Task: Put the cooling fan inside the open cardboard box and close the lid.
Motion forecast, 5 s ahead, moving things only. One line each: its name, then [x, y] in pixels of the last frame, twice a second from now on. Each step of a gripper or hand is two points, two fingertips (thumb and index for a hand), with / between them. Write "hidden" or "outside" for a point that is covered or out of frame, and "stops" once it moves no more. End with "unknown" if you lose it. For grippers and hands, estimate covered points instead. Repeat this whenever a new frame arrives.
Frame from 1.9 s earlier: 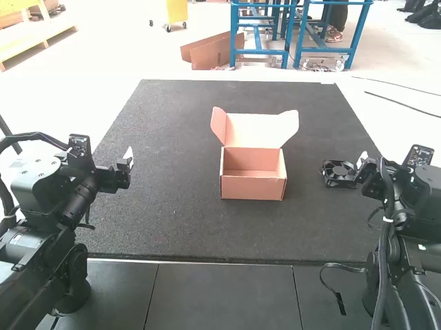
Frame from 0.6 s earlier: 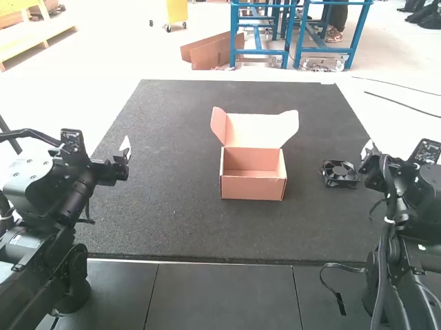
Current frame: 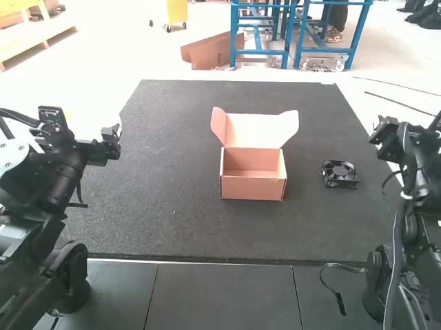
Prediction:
human hand: outside outside [28, 150]/[37, 158] [31, 155]/[41, 163] [32, 157]/[41, 164] [31, 158]/[41, 165] [31, 159]/[40, 165] [23, 162]/[32, 168] [14, 166]/[22, 171] stops
robot's left gripper: [73, 114]/[116, 116] [82, 85]/[124, 87] [81, 82]/[123, 81] [132, 107]/[167, 112] [155, 122]/[186, 131] [157, 123]/[189, 132] stops
robot's right gripper: [385, 112]/[427, 122] [390, 87]/[433, 98] [386, 89]/[427, 100] [373, 126]/[413, 132] [371, 150]/[408, 150] [362, 160]/[395, 162] [356, 166]/[388, 168] [354, 165]/[384, 167] [353, 168]/[383, 171] [352, 175]/[382, 178] [362, 178]/[362, 178]

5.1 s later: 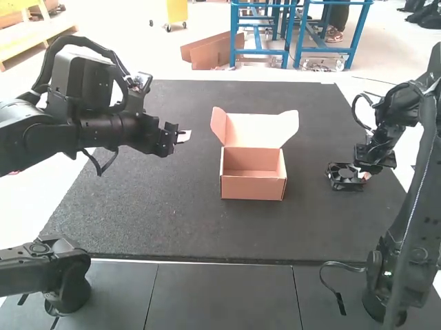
black cooling fan: [345, 177] [340, 138] [318, 117] [277, 124] [259, 142] [250, 153] [248, 162] [248, 171] [247, 175] stops
robot's left gripper: [157, 125]/[188, 135] [157, 125]/[188, 135] [156, 128]/[187, 138] [156, 129]/[187, 138] [151, 132]/[182, 143] [149, 126]/[180, 138] [149, 123]/[180, 134] [146, 105]/[179, 115] [149, 105]/[182, 110] [145, 109]/[177, 111] [153, 112]/[184, 114]
robot's right gripper: [361, 178]/[361, 178] [363, 139]/[363, 139] [336, 120]/[336, 120] [297, 130]/[297, 130] [275, 147]/[275, 147] [268, 153]/[268, 153] [265, 163]/[265, 163] [247, 161]/[273, 170] [263, 119]/[292, 120] [288, 110]/[319, 109] [289, 115]/[319, 115]

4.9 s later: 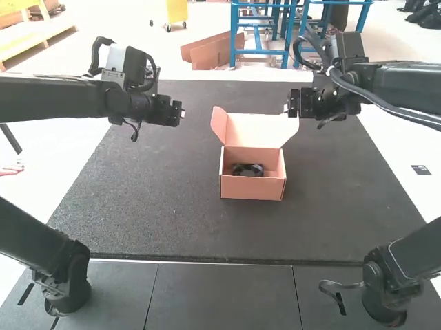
human hand: [17, 162]/[24, 169] outside outside outside [3, 164]/[11, 172] stops
robot's left gripper: [151, 112]/[182, 114] [163, 105]/[192, 107] [171, 105]/[200, 106] [190, 110]/[217, 111] [194, 113]/[221, 115] [195, 109]/[222, 110] [195, 109]/[222, 110] [195, 109]/[222, 110] [198, 111]/[225, 112] [198, 114]/[225, 114] [200, 119]/[228, 119]
robot's right gripper: [288, 112]/[319, 111] [290, 110]/[319, 110] [290, 103]/[318, 106] [294, 104]/[322, 109] [290, 111]/[313, 116] [291, 114]/[307, 118] [291, 118]/[302, 121] [295, 118]/[296, 118] [286, 115]/[286, 115] [286, 116]/[286, 116] [285, 121]/[285, 121]

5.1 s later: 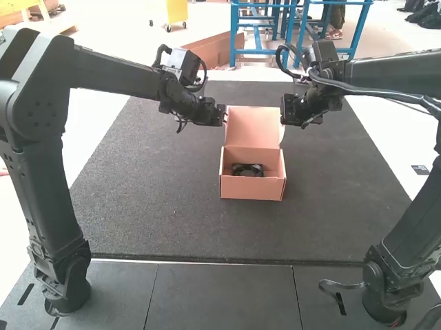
human hand: [3, 164]/[11, 172] [3, 164]/[11, 172] outside outside outside outside outside [17, 161]/[24, 168] outside outside outside
robot's left gripper: [200, 121]/[227, 121] [198, 124]/[226, 124] [197, 124]/[225, 124] [194, 125]/[222, 126] [195, 128]/[223, 128] [198, 137]/[226, 137] [195, 146]/[223, 146] [192, 149]/[220, 150] [178, 141]/[207, 142] [178, 107]/[207, 105] [202, 101]/[231, 101]
robot's right gripper: [283, 122]/[283, 122] [284, 129]/[284, 129] [284, 143]/[284, 143] [287, 148]/[287, 148] [286, 150]/[286, 150] [285, 157]/[285, 157] [285, 166]/[285, 166] [275, 166]/[300, 165] [275, 154]/[304, 152] [282, 138]/[311, 132] [288, 134]/[319, 128]

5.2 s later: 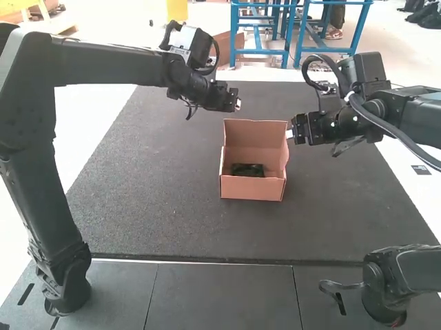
cardboard box with hinged lid: [254, 159] [253, 166] [252, 173] stops
robot's left gripper: [209, 104]/[239, 105] [216, 119]/[245, 121] [216, 142]/[245, 147] [217, 157]/[245, 165] [215, 166]/[242, 174] [205, 107]/[235, 111] [175, 96]/[207, 99] [136, 97]/[171, 96] [114, 108]/[150, 107] [102, 117]/[139, 120] [100, 128]/[138, 132]
robot's right gripper: [290, 136]/[321, 130] [291, 135]/[322, 130] [289, 142]/[319, 137] [290, 151]/[320, 146] [290, 152]/[320, 147] [290, 129]/[320, 126] [304, 102]/[338, 99] [317, 105]/[354, 102] [325, 120]/[363, 117] [339, 118]/[380, 116] [347, 124]/[388, 124]

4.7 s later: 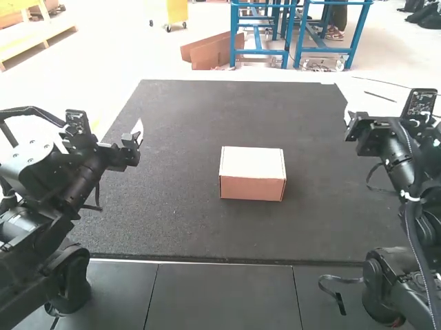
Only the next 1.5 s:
robot's left gripper: [101, 123]/[139, 125] [101, 134]/[138, 139] [92, 140]/[131, 143] [75, 151]/[115, 151]
robot's right gripper: [352, 107]/[396, 107] [342, 131]/[383, 130] [347, 143]/[387, 142] [349, 159]/[387, 161]

